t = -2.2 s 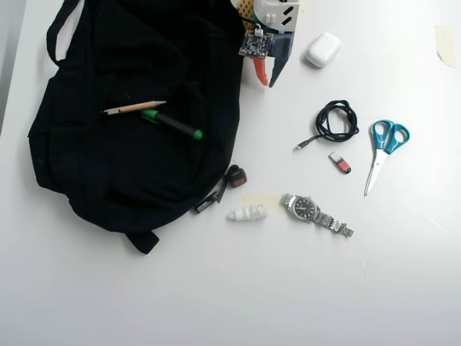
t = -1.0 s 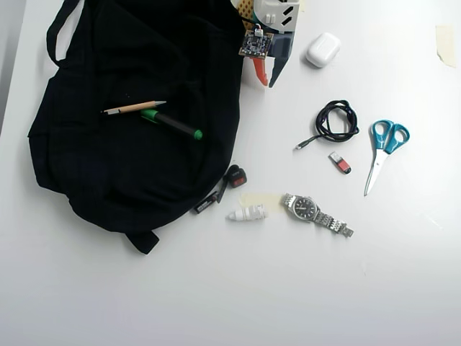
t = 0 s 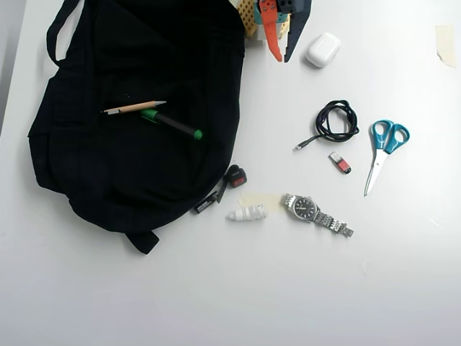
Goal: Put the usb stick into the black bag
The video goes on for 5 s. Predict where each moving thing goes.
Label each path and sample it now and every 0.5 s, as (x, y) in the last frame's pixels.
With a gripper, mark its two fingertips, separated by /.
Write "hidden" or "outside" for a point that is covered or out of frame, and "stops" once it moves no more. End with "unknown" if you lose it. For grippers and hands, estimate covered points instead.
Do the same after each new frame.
red and silver usb stick: (340, 163) (340, 163) (340, 163) (340, 163) (340, 163) (340, 163) (340, 163) (341, 163) (343, 162) (346, 162) (347, 155)
orange and dark grey gripper: (280, 61)/(285, 62) (308, 88)/(320, 81) (309, 116)/(325, 106) (311, 143)/(330, 131) (314, 161)/(336, 147) (320, 164)/(341, 150) (326, 167)/(346, 153) (331, 169)/(348, 156) (336, 168)/(348, 158) (342, 168)/(350, 160) (342, 161)/(351, 153)

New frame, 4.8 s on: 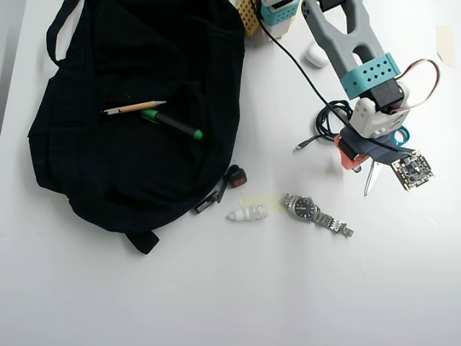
red and silver usb stick: (351, 162) (341, 145) (260, 127) hidden (140, 84) stops
orange and dark grey gripper: (346, 169)/(354, 160) (336, 150)/(345, 142) (255, 135)/(265, 133) (183, 91)/(191, 92) (205, 48)/(210, 51) (254, 54)/(260, 56) (285, 81)/(289, 82) (290, 80)/(295, 80) stops

